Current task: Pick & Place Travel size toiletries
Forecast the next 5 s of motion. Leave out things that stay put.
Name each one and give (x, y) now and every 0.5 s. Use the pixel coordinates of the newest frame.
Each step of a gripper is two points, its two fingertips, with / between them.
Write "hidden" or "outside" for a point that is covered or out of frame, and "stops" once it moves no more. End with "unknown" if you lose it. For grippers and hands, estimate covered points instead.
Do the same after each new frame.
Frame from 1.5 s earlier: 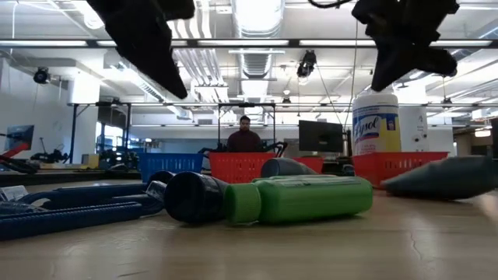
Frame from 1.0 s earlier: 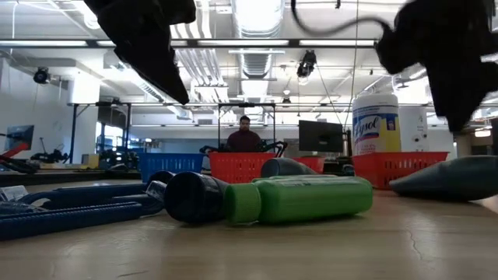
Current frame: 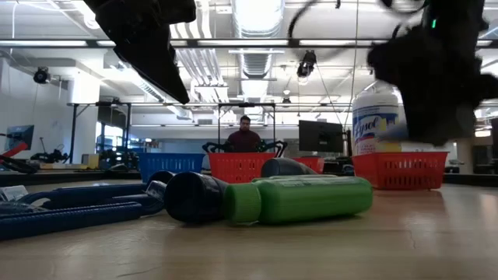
grey tube with dark cap: (426, 128) (412, 136) (398, 144) (390, 149) stops
red plastic basket: (301, 166) (301, 166) (301, 166) (301, 166) (301, 166) (301, 166) (301, 166) (303, 166) (310, 164) (309, 153) (308, 142)
robot's left gripper: (185, 102)/(185, 97) (196, 99)/(199, 92) (235, 86)/(240, 77) (239, 96)/(240, 92) (176, 76)/(177, 69) (169, 75)/(170, 67) (169, 75)/(170, 67) (169, 75)/(170, 67) (169, 75)/(170, 67) (171, 74)/(171, 67) (165, 76)/(164, 69)
robot's right gripper: (416, 141)/(436, 146) (385, 126)/(408, 133) (374, 108)/(410, 124) (343, 95)/(366, 110) (300, 124)/(314, 125) (302, 152)/(309, 147) (305, 156)/(310, 154) (302, 166)/(308, 164) (313, 162)/(313, 162) (298, 103)/(298, 103) (282, 122)/(283, 122)

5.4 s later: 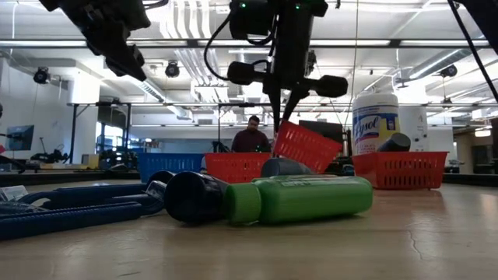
grey tube with dark cap: (390, 149) (390, 149) (390, 149) (390, 149) (390, 149) (390, 149) (390, 149) (390, 149) (391, 148) (398, 148) (405, 147)
grey tube: (289, 171) (289, 171) (289, 171) (289, 171) (288, 171) (288, 172) (306, 144) (360, 95) (367, 128) (375, 134) (382, 139)
red plastic basket: (307, 147) (313, 156) (319, 164) (323, 170) stops
robot's left gripper: (141, 79)/(137, 73) (138, 78)/(134, 71) (140, 72)/(135, 65) (154, 73)/(154, 64) (159, 79)/(160, 71) (160, 82)/(161, 73) (160, 82)/(161, 74) (160, 81)/(160, 73) (159, 82)/(158, 75) (158, 83)/(157, 75) (152, 86)/(151, 79)
robot's right gripper: (280, 132)/(280, 132) (296, 143)/(303, 143) (284, 101)/(294, 109) (320, 137)/(294, 137) (305, 163)/(279, 159) (302, 194)/(281, 190) (291, 143)/(287, 148) (343, 109)/(364, 110) (351, 136)/(374, 136) (361, 141)/(390, 139) (360, 129)/(386, 127)

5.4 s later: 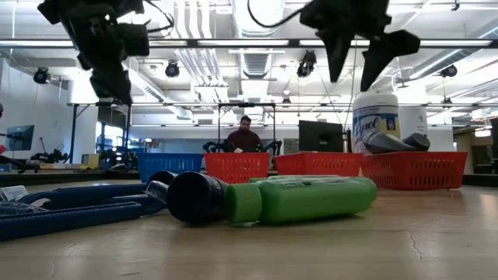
dark blue tube: (174, 186) (174, 186) (174, 186) (174, 186) (178, 186) (178, 186) (174, 186) (175, 156) (173, 109) hidden hidden
blue disposable razor: (75, 195) (75, 195) (75, 195) (75, 195) (76, 195) (73, 194) (66, 194) (62, 194) stops
robot's left gripper: (126, 103)/(125, 93) (122, 99)/(121, 82) (96, 127)/(94, 110) (149, 169)/(171, 159) (167, 173)/(193, 162) (171, 189)/(204, 176) (162, 198)/(184, 193) (179, 177)/(185, 175) (181, 101)/(186, 97) (160, 146)/(171, 141) (179, 106)/(191, 94)
robot's right gripper: (335, 83)/(363, 92) (359, 66)/(392, 83) (402, 48)/(414, 70) (385, 61)/(408, 78) (402, 65)/(424, 79) (415, 73)/(434, 84) (423, 69)/(441, 83) (428, 68)/(444, 81) (413, 47)/(437, 64) (406, 48)/(435, 66) (398, 30)/(404, 66)

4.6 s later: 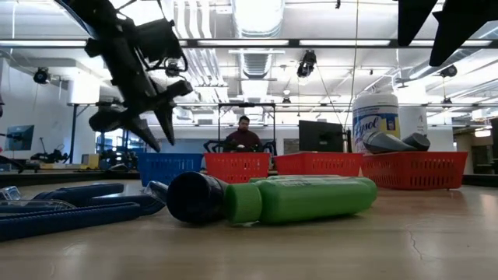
blue disposable razor: (62, 194) (62, 194) (62, 194) (62, 194) (60, 194) (63, 193) (68, 177) (93, 133) (133, 111) (188, 132) (232, 149)
robot's left gripper: (158, 150)/(171, 144) (177, 97)/(186, 82) (103, 132)/(110, 114) (111, 164)/(133, 152) (89, 197)/(112, 188) (95, 200)/(102, 198) (106, 183)/(109, 182) (116, 138)/(119, 135) (182, 86)/(185, 83) (237, 117)/(239, 114) (230, 126)/(244, 114)
robot's right gripper: (405, 47)/(435, 66) (399, 41)/(403, 74) (397, 53)/(401, 78) (403, 46)/(412, 78) (425, 46)/(431, 79) (424, 36)/(413, 76) (461, 119)/(387, 138) (392, 179)/(334, 171) (398, 165)/(339, 163) (393, 162)/(339, 161) (375, 162)/(324, 159)

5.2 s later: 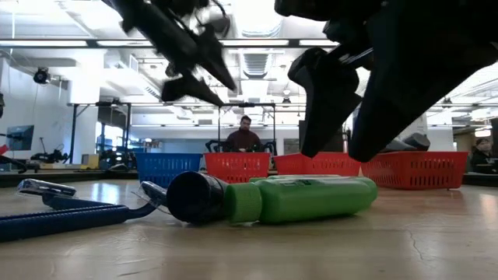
small green bottle: (300, 201) (299, 195) (299, 150) (306, 71) (320, 118) hidden hidden hidden hidden hidden hidden
small green bottle: (296, 187) (296, 187) (296, 187) (296, 187) (296, 187) (296, 187) (296, 187) (296, 187) (291, 186) (286, 173) (296, 118)
robot's left gripper: (220, 106)/(232, 91) (165, 40)/(169, 14) (131, 31)/(128, 0) (120, 25)/outside (122, 31)/(120, 2) (115, 41)/(122, 22) (94, 69)/(106, 56) (63, 122)/(81, 112) (29, 145)/(51, 137) stops
robot's right gripper: (355, 159)/(310, 156) (358, 222)/(313, 206) (341, 168)/(324, 168) (322, 78)/(325, 85) (322, 123)/(333, 126) (320, 148)/(335, 151) (308, 132)/(326, 137) (341, 122)/(334, 133) (323, 174)/(311, 174) (315, 204)/(305, 201) (309, 102)/(316, 107)

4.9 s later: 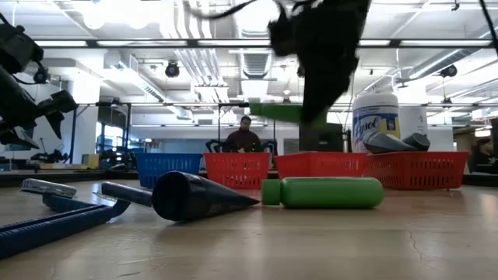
small green bottle: (288, 114) (327, 134) hidden hidden hidden hidden hidden hidden hidden hidden hidden
robot's left gripper: (29, 147)/(52, 139) (29, 147)/(52, 139) (29, 147)/(52, 139) (29, 147)/(52, 139) (29, 147)/(52, 139) (49, 144)/(67, 131) (104, 62)/(113, 48) (155, 75)/(162, 63) (169, 46)/(175, 32) (198, 70)/(210, 44) (192, 124)/(228, 91)
robot's right gripper: (307, 124)/(309, 127) (329, 138)/(341, 140) (311, 121)/(327, 127) (348, 99)/(329, 109) (344, 99)/(331, 110) (338, 103)/(330, 112) (336, 105)/(328, 114) (334, 104)/(336, 115) (353, 45)/(353, 69) (388, 53)/(386, 73) (392, 52)/(388, 75)

